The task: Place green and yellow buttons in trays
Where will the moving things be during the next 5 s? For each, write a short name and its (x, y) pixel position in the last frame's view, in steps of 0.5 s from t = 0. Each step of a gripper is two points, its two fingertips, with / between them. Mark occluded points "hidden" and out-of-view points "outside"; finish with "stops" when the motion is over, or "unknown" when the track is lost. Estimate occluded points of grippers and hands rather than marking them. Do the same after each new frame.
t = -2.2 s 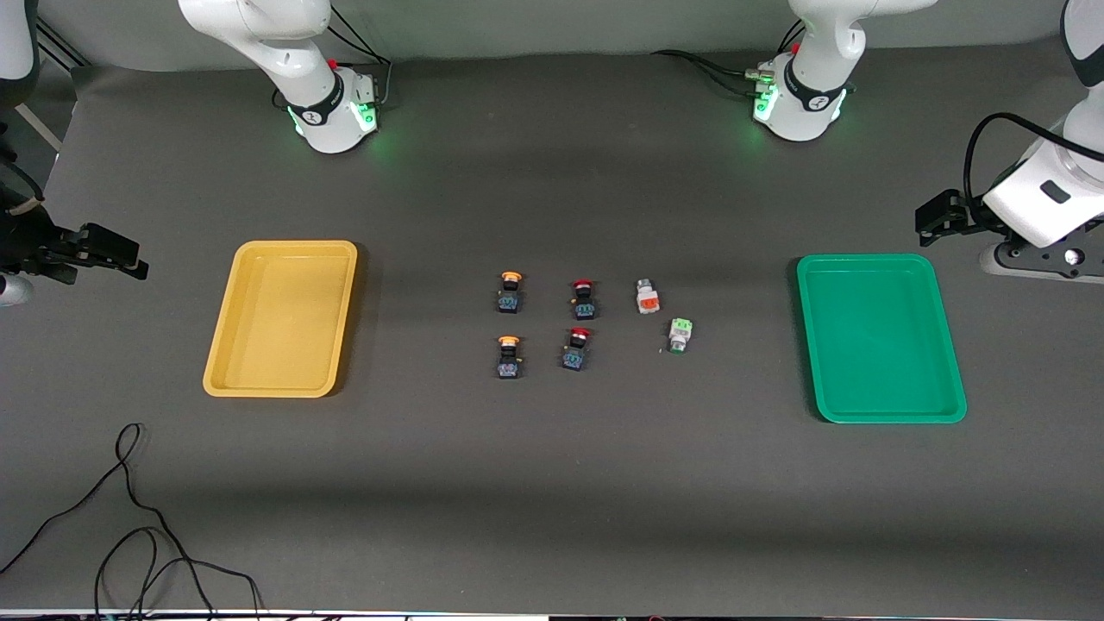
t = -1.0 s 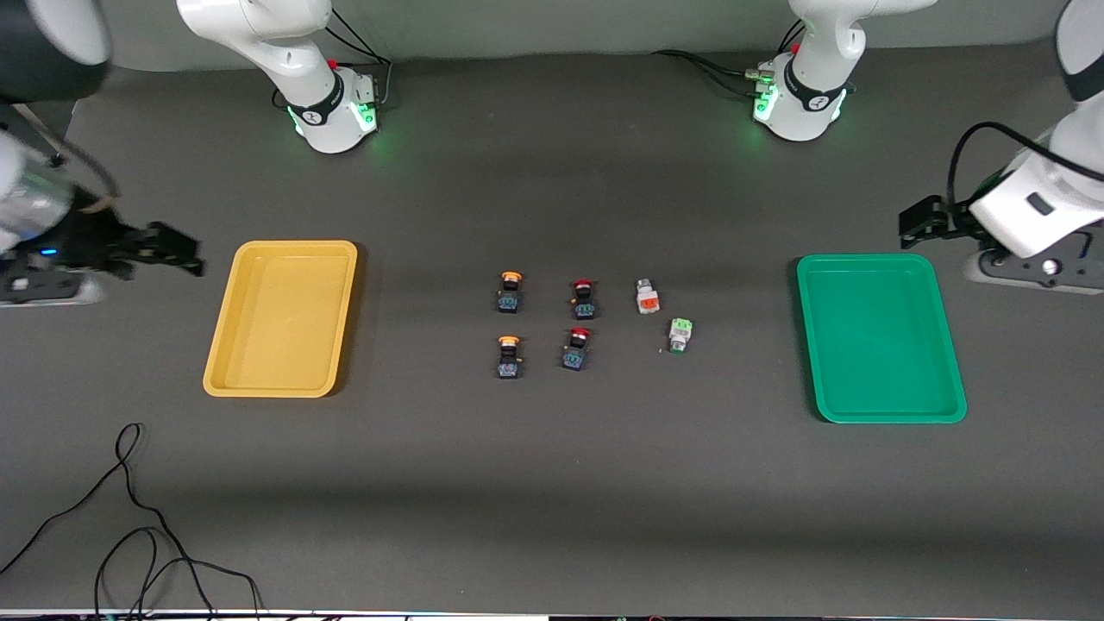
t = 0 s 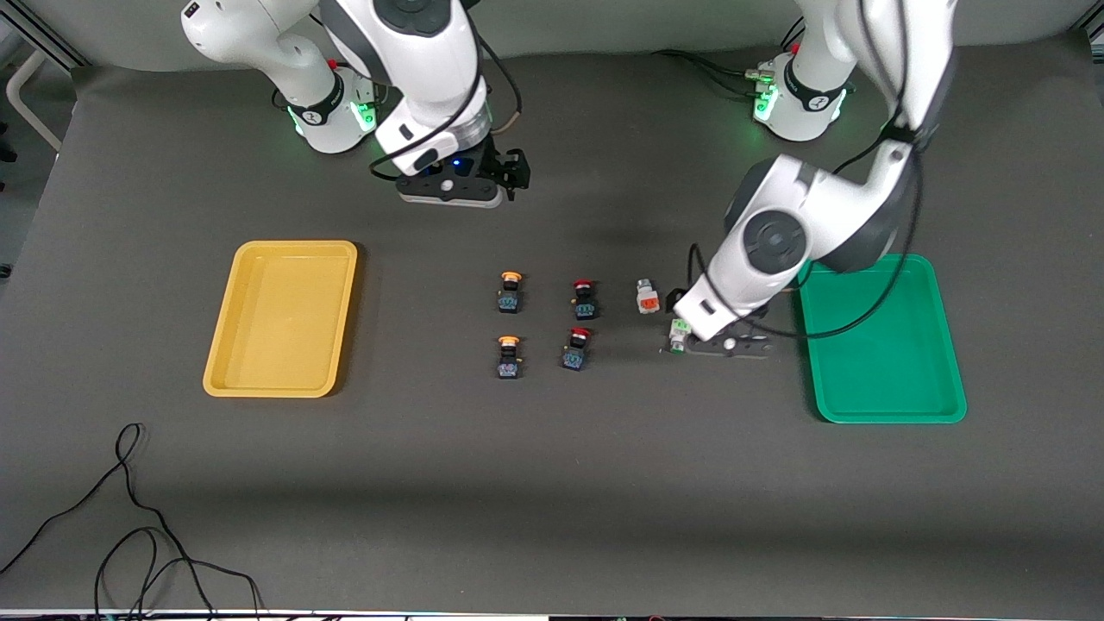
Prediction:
yellow-capped black button: (511, 291) (511, 291) (511, 291) (511, 291) hidden hidden hidden (256, 325) (232, 330) (247, 328) (250, 328)
green and white button: (680, 335) hidden hidden hidden hidden (899, 336) (907, 345) (905, 350) (902, 350) stops
robot's left gripper: (682, 313)/(733, 317) (652, 328)/(697, 332) (655, 329)/(690, 333) (673, 328)/(693, 330) (793, 316)/(815, 320) (884, 322)/(907, 326) (894, 332)/(916, 335) (893, 338)/(914, 341) (893, 337)/(918, 341) (883, 327)/(933, 335) (765, 314)/(818, 316)
robot's right gripper: (451, 191)/(508, 196) (462, 220)/(514, 222) (477, 268)/(522, 270) (483, 294)/(525, 297) (495, 303)/(525, 305) (501, 305)/(520, 306) (429, 309)/(452, 307) (228, 345)/(249, 338) (238, 339)/(256, 335) (224, 346)/(264, 336) (213, 346)/(263, 335)

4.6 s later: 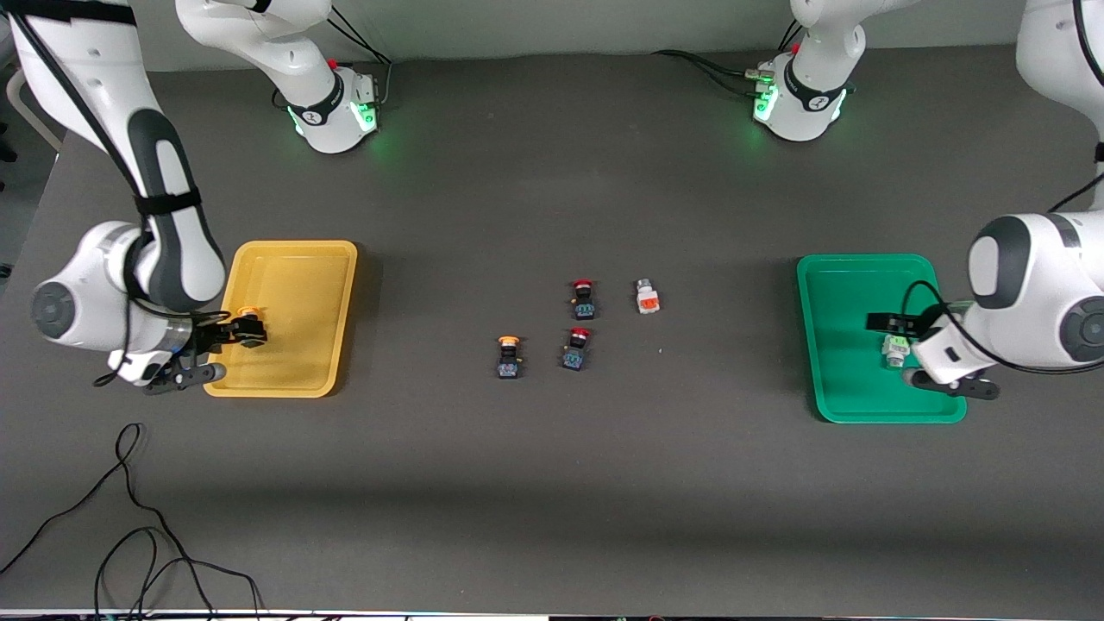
yellow-capped black button: (509, 357) (509, 357) (509, 357) (509, 357) (509, 357) (511, 357) (462, 342) (338, 335) (290, 331) (307, 331) (309, 331)
orange and white button: (647, 297) (647, 297) hidden hidden hidden hidden hidden hidden (783, 312) (861, 328) (868, 338)
robot's left gripper: (869, 325)/(919, 332) (740, 312)/(792, 311) (623, 304)/(670, 297) (624, 304)/(668, 297) (627, 303)/(670, 298) (626, 305)/(668, 301) (637, 304)/(657, 302) (657, 310)/(676, 307) (753, 319)/(775, 319) (857, 334)/(878, 337) (861, 347)/(881, 350)
robot's right gripper: (220, 348)/(262, 337) (232, 344)/(283, 335) (396, 337)/(448, 332) (461, 357)/(509, 357) (482, 369)/(522, 370) (495, 373)/(514, 373) (472, 354)/(494, 354) (308, 358)/(330, 354) (281, 345)/(300, 340) (287, 343)/(314, 336) (271, 345)/(314, 332)

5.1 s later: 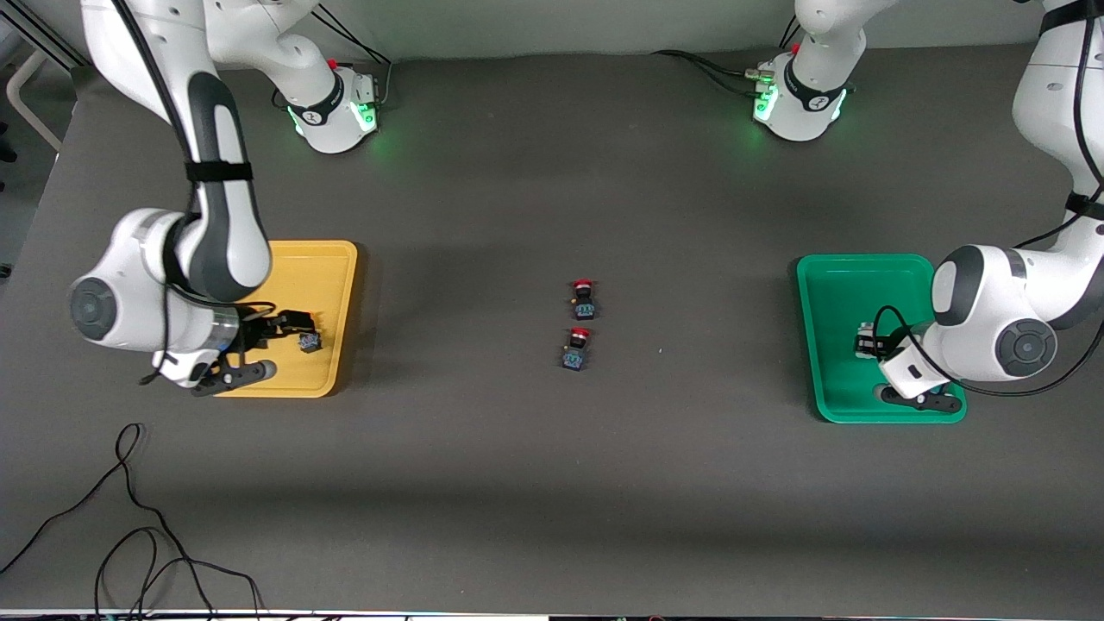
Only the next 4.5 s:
robot's left gripper: (858, 347)/(878, 350) (848, 348)/(868, 350) (844, 347)/(892, 352) (925, 288)/(993, 292) (962, 253)/(1041, 257) (956, 253)/(1034, 257) (940, 253)/(1018, 258) (951, 249)/(1030, 252) (931, 240)/(1009, 243) (929, 251)/(1006, 256)
robot's right gripper: (265, 342)/(308, 329) (218, 322)/(271, 309) (156, 302)/(214, 291) (103, 277)/(163, 269) (89, 264)/(152, 260) (87, 263)/(150, 259) (81, 261)/(145, 258) stops

